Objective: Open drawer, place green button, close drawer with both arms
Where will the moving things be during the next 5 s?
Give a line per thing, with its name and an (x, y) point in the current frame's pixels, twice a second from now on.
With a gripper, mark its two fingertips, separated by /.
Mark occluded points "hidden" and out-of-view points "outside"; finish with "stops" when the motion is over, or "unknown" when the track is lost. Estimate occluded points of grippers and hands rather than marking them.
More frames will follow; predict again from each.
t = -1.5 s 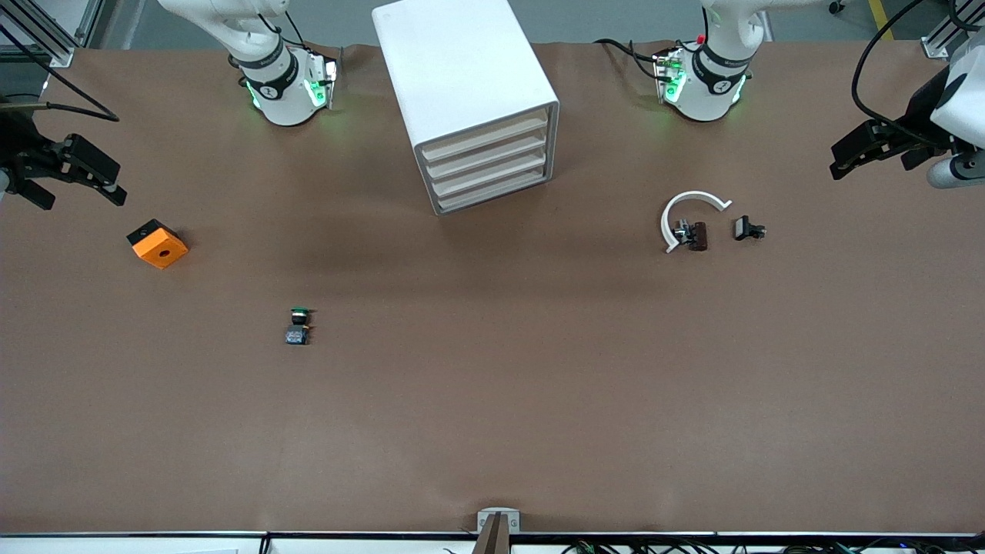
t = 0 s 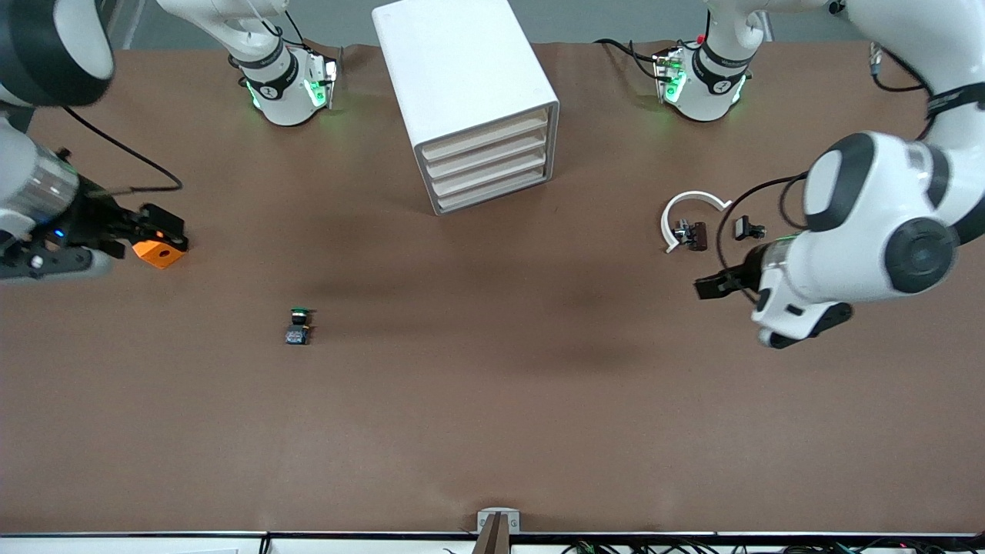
green push button: (299, 326) (299, 326) (299, 326) (299, 326) (299, 326) (298, 325) (295, 317) (292, 309) (291, 305) hidden (491, 220)
white drawer: (479, 145) (479, 145) (479, 145) (479, 145) (479, 145) (479, 147) (486, 162) (493, 178) (499, 191) (502, 200) (503, 203)
robot's left gripper: (701, 285)/(747, 265) (609, 282)/(645, 253) (548, 256)/(568, 220) (511, 222)/(516, 186) (500, 202)/(499, 169) (493, 185)/(493, 166) (492, 174)/(492, 171) (512, 214)/(512, 211) (522, 240)/(522, 230) (537, 287)/(540, 250) (596, 325)/(609, 282)
robot's right gripper: (125, 252)/(184, 246) (194, 305)/(246, 296) (235, 327)/(281, 320) (272, 345)/(312, 337) (269, 341)/(310, 335) (278, 336)/(316, 333) (290, 336)/(307, 335) (286, 331)/(304, 330) (306, 292)/(325, 295) (398, 242)/(415, 252) (472, 215)/(483, 230)

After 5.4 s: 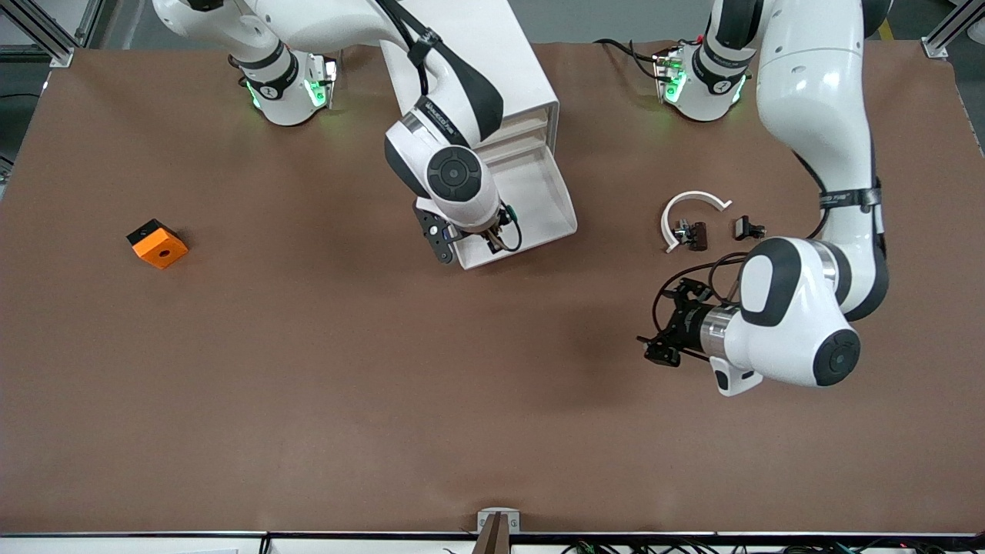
white drawer: (503, 203) (503, 203) (503, 203) (503, 203) (503, 203) (503, 203) (503, 203) (491, 173) (483, 154) (479, 145) (479, 145)
robot's left gripper: (640, 338)/(660, 295) (670, 327)/(708, 295) (675, 324)/(720, 302) (665, 317)/(712, 301) (616, 304)/(661, 293) (551, 284)/(592, 271) (517, 262)/(554, 247) (492, 238)/(528, 222) (474, 207)/(509, 192) (466, 195)/(501, 180) (505, 265)/(539, 242)
robot's right gripper: (482, 219)/(491, 235) (493, 219)/(501, 235) (491, 223)/(499, 239) (487, 217)/(503, 249) (434, 212)/(457, 254) (301, 223)/(348, 249) (202, 228)/(257, 237) (161, 220)/(215, 223) (125, 215)/(181, 215) (105, 212)/(163, 212) (66, 210)/(128, 211)

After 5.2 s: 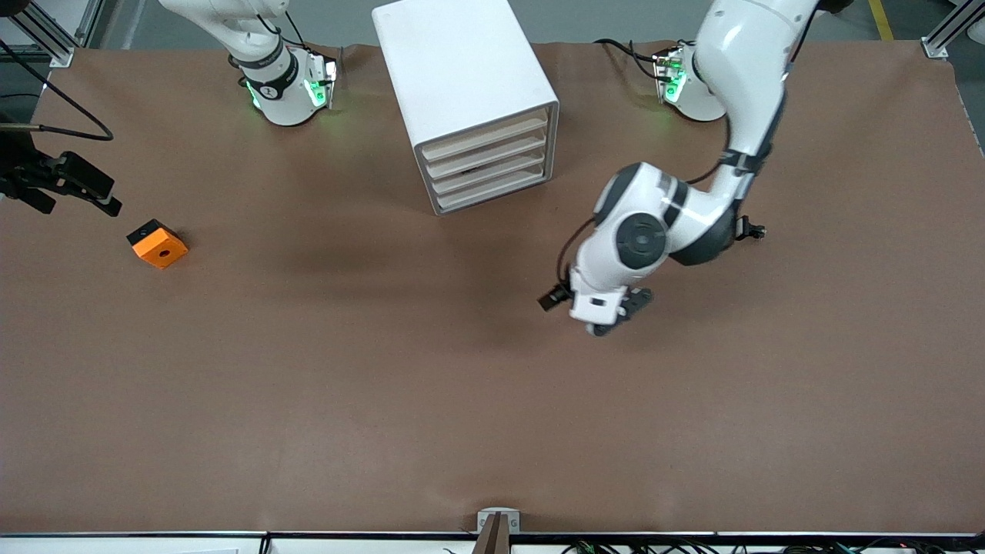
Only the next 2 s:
robot's left gripper: (551, 302)/(586, 278) (660, 327)/(703, 304) (774, 272)/(830, 256) (828, 204)/(894, 197) (839, 175)/(906, 169)

